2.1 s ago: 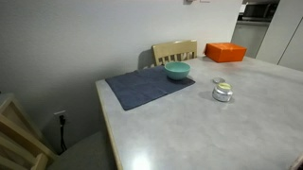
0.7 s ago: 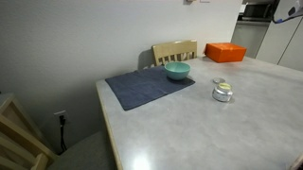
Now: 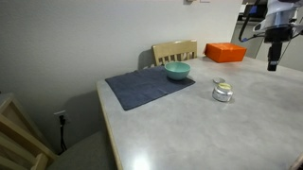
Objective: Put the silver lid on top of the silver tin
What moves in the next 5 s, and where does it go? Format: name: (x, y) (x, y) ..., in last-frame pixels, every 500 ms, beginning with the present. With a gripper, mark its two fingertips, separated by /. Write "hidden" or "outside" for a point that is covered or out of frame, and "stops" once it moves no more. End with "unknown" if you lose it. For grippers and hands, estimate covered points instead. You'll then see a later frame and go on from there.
gripper: (271, 70)/(273, 71) (254, 68)/(253, 70) (234, 73)/(228, 75) (220, 66)/(211, 67) (220, 70)/(208, 69) (229, 72)/(214, 68) (225, 71)/(209, 67) (232, 78)/(216, 75) (230, 81)/(213, 80) (228, 81)/(212, 81) (222, 81)/(211, 81)

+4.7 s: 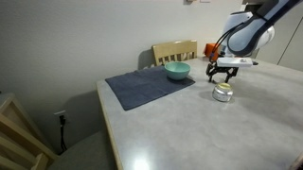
round silver lid: (219, 81) (217, 81) (220, 78) (224, 75) (227, 78) (229, 83) (231, 87) (228, 88) (225, 90) (226, 85) (227, 85)
gripper: (226, 81)/(211, 81) (222, 81)/(211, 80) (224, 83)/(212, 83) (229, 73)/(218, 75) (232, 76)/(220, 78) (233, 81)/(222, 84) (234, 84)/(223, 88) (231, 84)/(221, 88) (228, 85)/(218, 90) (228, 80)/(217, 85) (231, 79)/(220, 83)

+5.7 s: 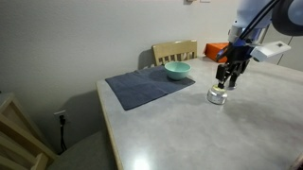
round silver lid: (229, 87) (230, 91) (226, 92) (223, 91) (221, 90) (220, 90) (219, 87) (222, 66) (226, 64) (230, 65) (227, 75)
gripper: (231, 83)/(221, 87) (231, 87)/(223, 93) (227, 87)/(220, 92) (224, 87)/(217, 93) (222, 86)/(214, 92) (220, 86)/(211, 90) (220, 84)/(211, 88) (225, 61)/(214, 63) (234, 60)/(223, 62) (234, 62)/(222, 63) (231, 73)/(220, 75)

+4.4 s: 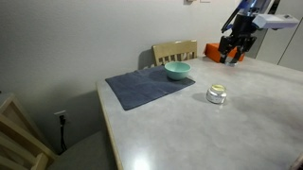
round silver lid: (230, 63) (228, 73) (225, 83) (221, 87) (218, 90) (218, 87) (217, 85) (218, 86) stops
gripper: (234, 61)/(222, 62) (232, 70)/(221, 72) (229, 80)/(217, 82) (223, 85)/(213, 88) (221, 86)/(210, 89) (221, 85)/(210, 88) (222, 81)/(210, 83) (223, 81)/(211, 83) (222, 82)/(210, 84) stops

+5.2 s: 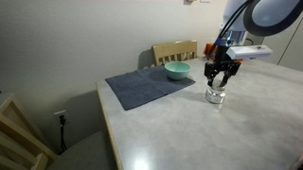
gripper: (223, 83)/(210, 85) (224, 84)/(212, 85) (223, 86)/(211, 87) (222, 87)/(210, 88) (221, 86)/(208, 88) (219, 86)/(207, 87) (220, 86)/(208, 87) (220, 87)/(208, 89) (220, 88)/(208, 90) (224, 87)/(207, 90) (231, 92)/(215, 93)

